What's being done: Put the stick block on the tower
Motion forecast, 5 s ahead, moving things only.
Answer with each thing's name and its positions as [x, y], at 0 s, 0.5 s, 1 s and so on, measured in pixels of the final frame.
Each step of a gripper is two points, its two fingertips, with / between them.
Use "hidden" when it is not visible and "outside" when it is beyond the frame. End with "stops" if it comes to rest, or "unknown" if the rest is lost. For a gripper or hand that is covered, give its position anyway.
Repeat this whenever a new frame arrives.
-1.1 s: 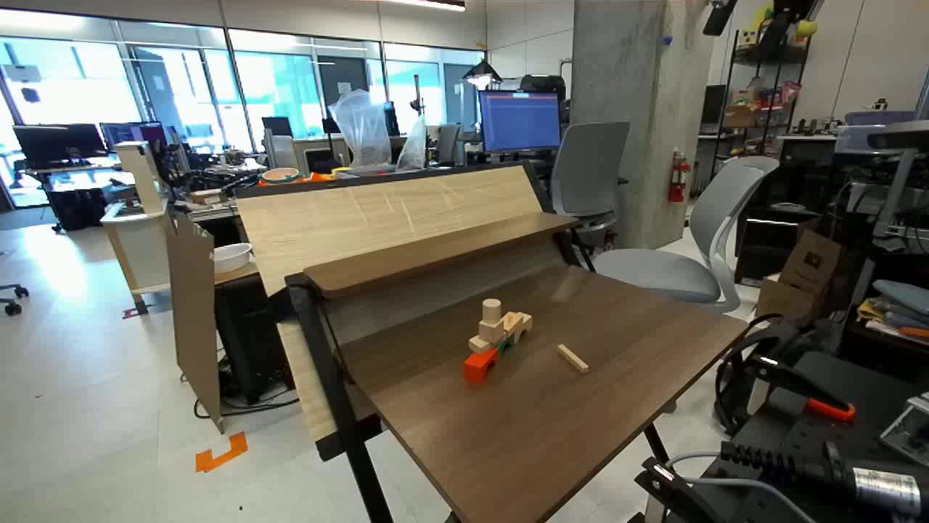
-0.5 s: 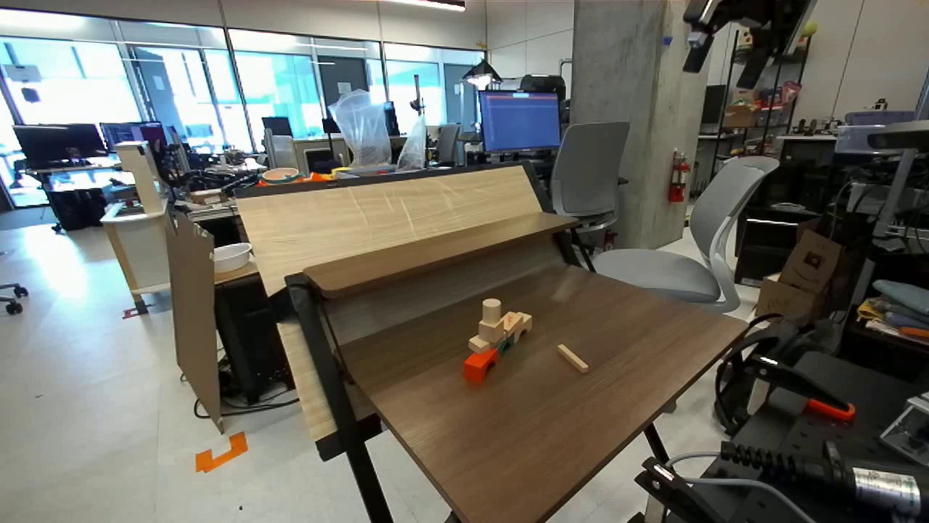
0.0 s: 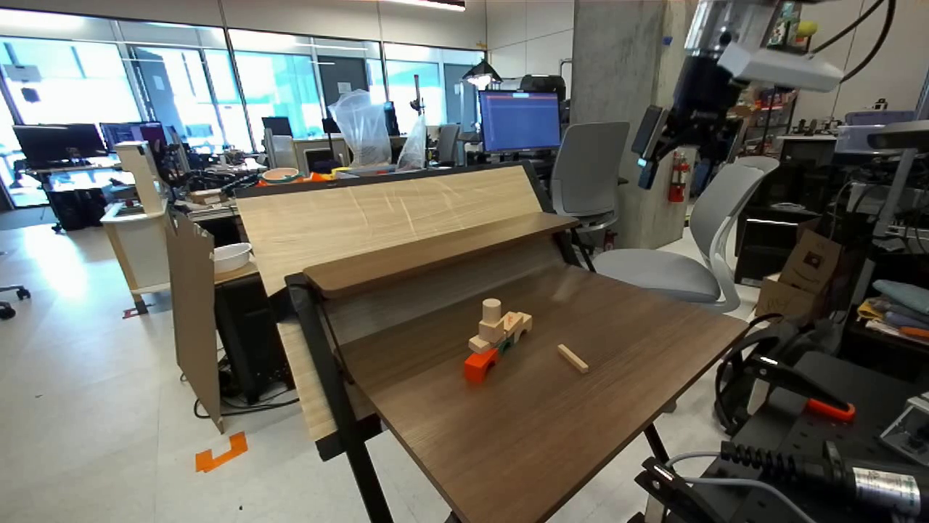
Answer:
gripper: [694, 191]/[646, 190] [678, 263]/[634, 271] [657, 306]/[613, 316] [635, 332]/[592, 344] [635, 332]/[592, 344] [635, 332]/[592, 344] [628, 328]/[586, 339] [617, 330]/[574, 341] [606, 339]/[563, 350] [585, 354]/[559, 362] [572, 355]/[566, 357]

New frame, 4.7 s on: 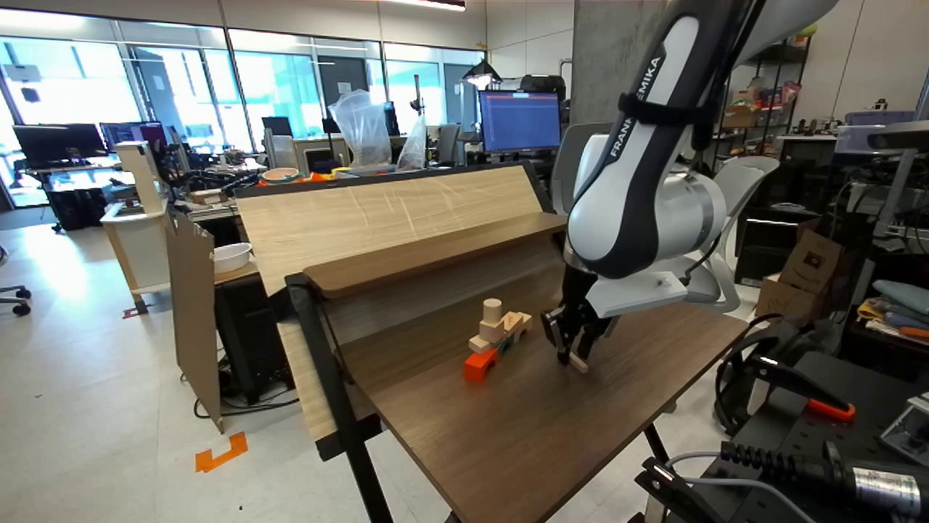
wooden stick block: [573, 357] [571, 346] [569, 334] [543, 290] [524, 279] [509, 279] [503, 287] [499, 292] stops
gripper: [580, 354]/[562, 360] [571, 356]/[565, 358] [572, 340]/[565, 341] [545, 289]/[538, 290] [524, 276]/[517, 276] [510, 276]/[503, 276] [504, 284]/[497, 284] [499, 289]/[492, 289] [496, 293]/[489, 293] [503, 293]/[486, 293] [512, 280]/[467, 279]

